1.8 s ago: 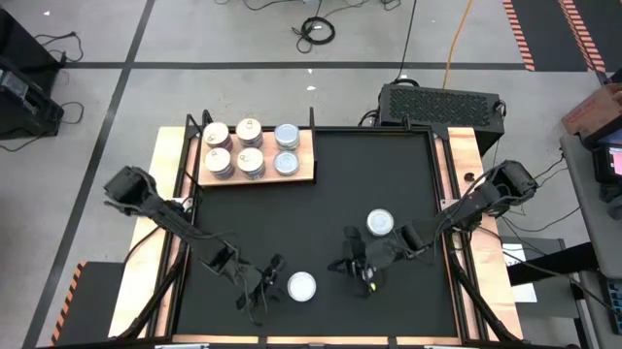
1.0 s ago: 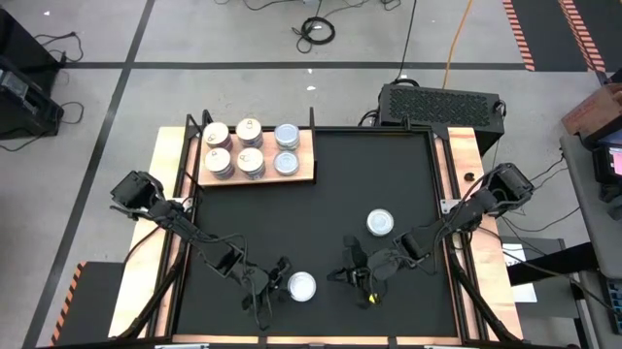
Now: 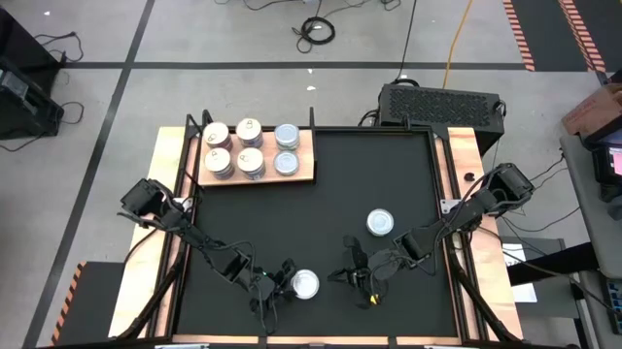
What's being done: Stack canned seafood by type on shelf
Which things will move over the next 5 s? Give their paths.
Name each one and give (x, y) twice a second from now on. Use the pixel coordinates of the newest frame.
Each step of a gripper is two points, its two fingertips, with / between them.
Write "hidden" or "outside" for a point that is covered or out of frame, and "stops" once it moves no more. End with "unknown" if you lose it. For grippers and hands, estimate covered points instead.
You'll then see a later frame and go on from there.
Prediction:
short silver can: (304, 284) (304, 284) (301, 273) (295, 241) (289, 208) (285, 171) (285, 158) stops
left gripper: (303, 276)/(293, 299) (304, 275)/(294, 297) (303, 265)/(293, 286) (296, 232)/(289, 254) (289, 200)/(286, 222) (287, 165)/(287, 187) (289, 152)/(289, 174) (290, 152)/(290, 174) (289, 151)/(289, 176) (288, 159)/(289, 187) (288, 192)/(290, 219)
right gripper: (328, 277)/(328, 280) (328, 277)/(328, 280) (327, 277)/(328, 280) (327, 276)/(328, 279) (327, 275)/(328, 278) (326, 260)/(327, 263) (328, 250)/(329, 252) (327, 247)/(328, 250) (326, 244)/(328, 247) (328, 248)/(330, 253) (339, 266)/(340, 277)

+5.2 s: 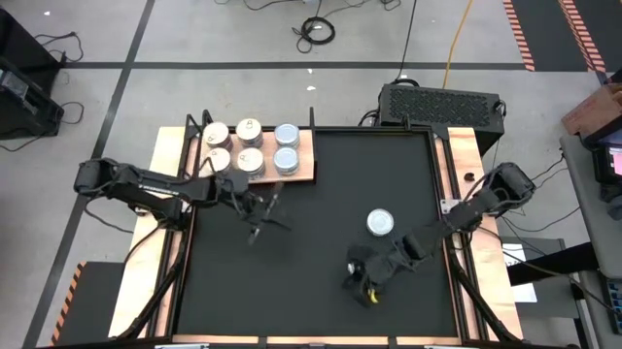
short silver can: (362, 266) (362, 266) (361, 265) (360, 263) (358, 259) (354, 255) (349, 247) (344, 243) (339, 240) (337, 236) (335, 231)
left gripper: (289, 204)/(291, 230) (313, 236)/(311, 250) (327, 246)/(322, 255) (328, 252)/(322, 261) (334, 252)/(328, 260) (336, 248)/(330, 257) (335, 244)/(329, 255) (337, 240)/(329, 254) (340, 237)/(331, 253) (340, 232)/(331, 249) (339, 226)/(330, 245)
right gripper: (343, 271)/(343, 285) (372, 273)/(365, 299) (375, 262)/(363, 290) (368, 254)/(354, 277) (364, 251)/(351, 272) (360, 246)/(348, 267) (354, 239)/(343, 260) (350, 234)/(340, 256) (345, 230)/(337, 253) (344, 231)/(336, 253) (346, 234)/(338, 258)

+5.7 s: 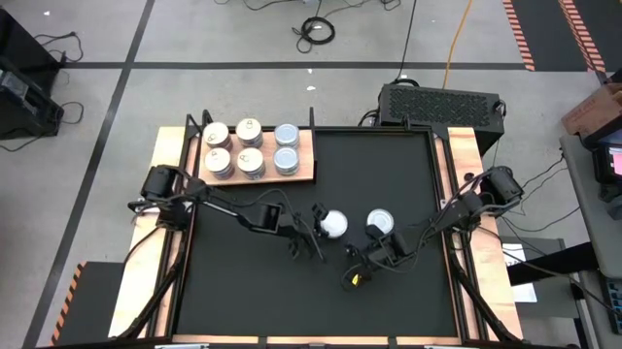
short silver can: (333, 224) (328, 208) (306, 177) (286, 142) (285, 125) (287, 127) stops
left gripper: (336, 217)/(328, 238) (328, 201)/(324, 222) (305, 170)/(302, 191) (288, 135)/(288, 156) (288, 119)/(289, 140) (291, 121)/(293, 142) (290, 122)/(292, 144) (290, 123)/(292, 145) (290, 122)/(293, 149) (291, 124)/(294, 154) (288, 137)/(290, 166)

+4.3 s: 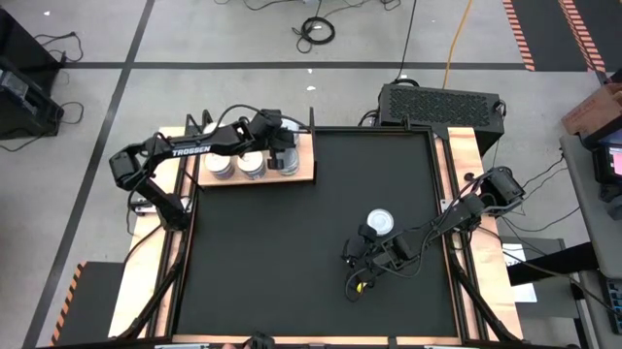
short silver can: (380, 223) (380, 223) (380, 223) (380, 223) (373, 224) (356, 225) (344, 227) (342, 227) (338, 228) (333, 228) (329, 229)
left gripper: (291, 121)/(294, 151) (290, 131)/(292, 161) (285, 151)/(284, 178) (278, 179)/(274, 203) (274, 200)/(267, 223) (277, 211)/(270, 234) (295, 226)/(292, 244) (308, 235)/(305, 250) (316, 230)/(312, 247) (321, 227)/(315, 244) (320, 226)/(311, 244)
right gripper: (349, 238)/(342, 265) (352, 234)/(345, 262) (362, 224)/(354, 254) (371, 216)/(368, 244) (369, 214)/(370, 237) (355, 216)/(356, 239) (345, 217)/(345, 240) (344, 217)/(344, 241) (340, 218)/(339, 241) (337, 219)/(334, 242) (333, 219)/(329, 242)

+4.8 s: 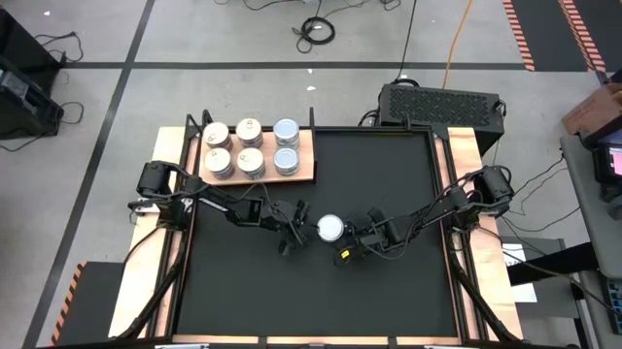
short silver can: (330, 229) (327, 229) (322, 229) (322, 227) (319, 219) (316, 208) (299, 189) (287, 166) (283, 157) stops
left gripper: (321, 226)/(312, 244) (319, 226)/(309, 243) (322, 222)/(311, 241) (322, 220)/(312, 239) (319, 211)/(311, 232) (313, 200)/(310, 222) (294, 181)/(294, 203) (282, 159)/(286, 180) (279, 150)/(285, 171) stops
right gripper: (334, 219)/(330, 242) (331, 219)/(327, 242) (328, 219)/(323, 242) (333, 216)/(325, 245) (341, 219)/(333, 248) (345, 223)/(337, 252) stops

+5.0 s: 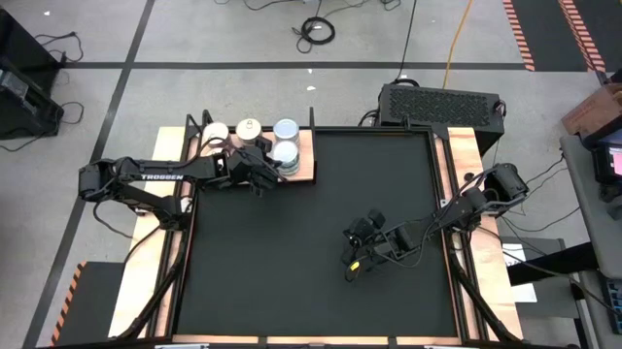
left gripper: (281, 147)/(288, 168) (282, 146)/(289, 167) (281, 144)/(289, 170) (274, 150)/(287, 181) (259, 164)/(266, 184) (254, 191)/(255, 195) (250, 191)/(250, 196) (238, 186)/(238, 190) (239, 186)/(239, 189) (242, 188)/(242, 191) (243, 190)/(243, 193)
right gripper: (347, 226)/(339, 255) (347, 226)/(339, 255) (347, 226)/(339, 255) (347, 226)/(339, 255) (328, 238)/(327, 247) (327, 222)/(327, 226) (343, 201)/(343, 205) (367, 190)/(367, 193) (373, 192)/(373, 195) stops

